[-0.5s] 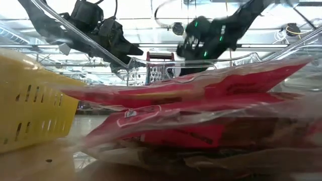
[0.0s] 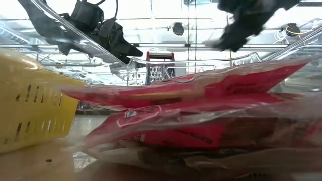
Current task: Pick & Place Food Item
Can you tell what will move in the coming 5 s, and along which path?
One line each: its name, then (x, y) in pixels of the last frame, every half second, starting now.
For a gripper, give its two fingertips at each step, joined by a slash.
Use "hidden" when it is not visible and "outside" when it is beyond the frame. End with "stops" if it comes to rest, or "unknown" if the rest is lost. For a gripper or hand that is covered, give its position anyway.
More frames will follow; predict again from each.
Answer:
robot's left gripper: (143, 65)/(143, 54) (143, 65)/(143, 54) (143, 65)/(143, 54) (143, 65)/(143, 55) (131, 51)/(131, 42) (94, 35)/(89, 25) (88, 38)/(81, 29) (79, 37)/(71, 26) (85, 49)/(76, 38) (86, 55)/(79, 44) (87, 60)/(85, 54)
robot's right gripper: (224, 42)/(222, 45) outside outside outside outside outside (243, 11)/(239, 19) (246, 27)/(243, 32) (245, 33)/(242, 38) (242, 41)/(242, 45) (242, 47)/(241, 51)

